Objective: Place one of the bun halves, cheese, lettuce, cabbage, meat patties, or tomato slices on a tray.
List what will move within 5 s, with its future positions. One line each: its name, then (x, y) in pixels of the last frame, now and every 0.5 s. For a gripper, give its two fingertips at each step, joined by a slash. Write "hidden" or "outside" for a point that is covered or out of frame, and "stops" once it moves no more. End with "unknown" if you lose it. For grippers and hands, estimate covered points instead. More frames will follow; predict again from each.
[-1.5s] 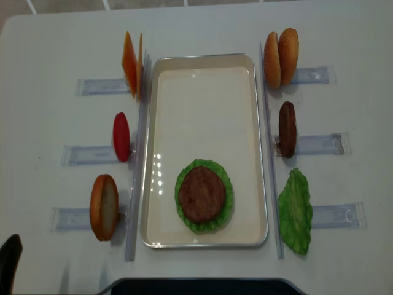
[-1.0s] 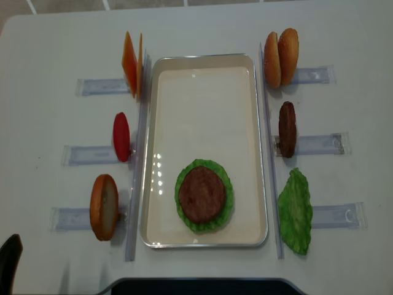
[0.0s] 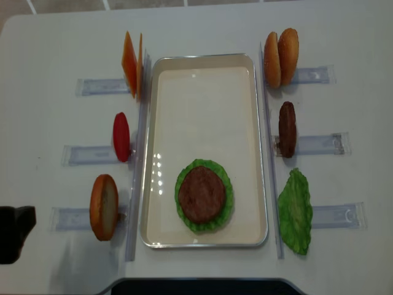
black robot gripper: (15, 227)/(35, 218) (25, 192)/(42, 186) (34, 157)/(50, 154) (20, 143)/(58, 136) (22, 140)/(60, 133) (26, 135)/(62, 128) (39, 116)/(72, 108) (53, 82)/(83, 74) (67, 60)/(97, 52) (83, 56)/(113, 49) (101, 54)/(131, 47)

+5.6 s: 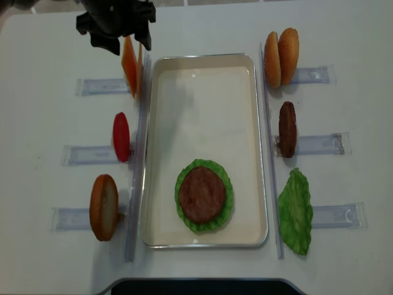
orange cheese slice: (139, 67) (139, 67) (139, 67) (139, 67) (139, 67) (138, 68) (136, 68) (133, 64) (130, 58) (137, 51) (146, 61)
black robot gripper: (119, 55)/(150, 50) (124, 56)/(155, 50) (128, 60)/(158, 55) (130, 62)/(154, 59) (131, 64)/(150, 63) (132, 67)/(145, 66) (133, 71)/(138, 69) (131, 66)/(134, 64) (127, 58)/(130, 56) (135, 53)/(138, 51) (144, 63)/(147, 61)

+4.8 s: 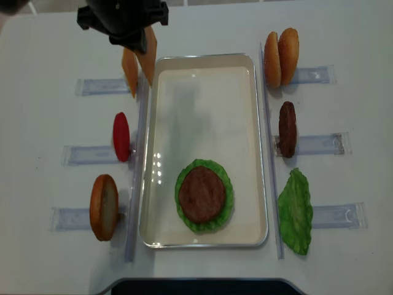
orange cheese slice: (145, 52) (147, 80) (152, 92) (159, 108) (171, 114) (183, 126) (191, 145) (192, 152) (193, 158) (198, 167) (203, 180)
black robot gripper: (144, 53)/(147, 51) (145, 84)/(147, 81) (150, 100)/(151, 97) (157, 115)/(157, 114) (168, 122)/(167, 121) (178, 134)/(177, 134) (186, 154)/(184, 154) (186, 160)/(185, 160) (187, 167)/(185, 167) (192, 176)/(190, 176) (199, 189)/(196, 189)

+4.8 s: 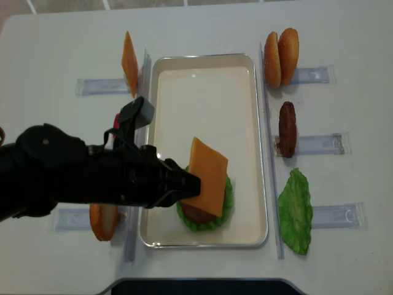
orange cheese slice: (205, 177) (200, 186) (201, 187) (200, 188) (197, 189) stops
black robot gripper: (200, 186)/(198, 186) (195, 194)/(193, 194) (194, 195)/(193, 195) (194, 191)/(189, 193) (189, 183)/(180, 188) (178, 175)/(170, 181) (171, 152)/(163, 158) (151, 131)/(143, 137) (110, 113)/(104, 120) (79, 120)/(74, 127) (61, 145)/(56, 154)

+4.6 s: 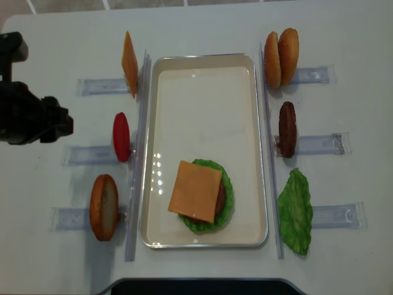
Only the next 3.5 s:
black robot gripper: (73, 125)/(68, 132) (57, 153)/(51, 163) (40, 181)/(34, 195) (30, 216)/(35, 214) (17, 234)/(32, 225) (1, 236)/(20, 231) (0, 238)/(18, 234) (0, 238)/(22, 235)

